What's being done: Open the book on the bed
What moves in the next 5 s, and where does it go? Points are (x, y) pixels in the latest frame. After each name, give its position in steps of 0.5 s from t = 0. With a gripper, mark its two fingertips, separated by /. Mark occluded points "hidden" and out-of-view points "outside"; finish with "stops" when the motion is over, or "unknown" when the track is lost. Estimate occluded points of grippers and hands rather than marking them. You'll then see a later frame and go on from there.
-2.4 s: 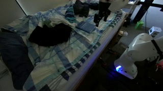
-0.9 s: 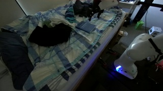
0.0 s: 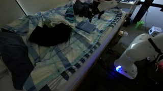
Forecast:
gripper: (98, 19)/(90, 21) (97, 19)/(90, 21) (96, 20)/(89, 21) (94, 20)/(88, 21) (94, 21)/(88, 21) (92, 21)/(86, 22) (90, 21)/(88, 20) (87, 20)/(87, 20) (87, 20)/(87, 20) (88, 20)/(88, 20) (89, 20)/(89, 20)

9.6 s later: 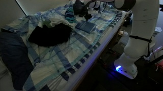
gripper: (87, 21)/(87, 21) (86, 20)/(86, 20) (86, 20)/(86, 20) (86, 19)/(86, 19) (86, 19)/(86, 19) (86, 19)/(86, 19) (86, 19)/(86, 19) (85, 18)/(85, 18) (85, 18)/(85, 18) (84, 18)/(84, 18) (84, 18)/(84, 18)

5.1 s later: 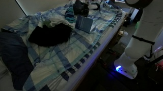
blue book: (85, 24) (85, 24) (84, 24) (84, 25) (83, 25) (84, 26) (84, 26) stops
gripper: (83, 18)/(83, 18) (82, 18)/(82, 18) (81, 19)/(81, 19) (80, 20)/(80, 20) (79, 22)/(79, 22) (78, 23)/(78, 23) (78, 23)/(78, 23) (78, 21)/(78, 21) (79, 18)/(79, 18) (80, 17)/(80, 17) (81, 17)/(79, 18)

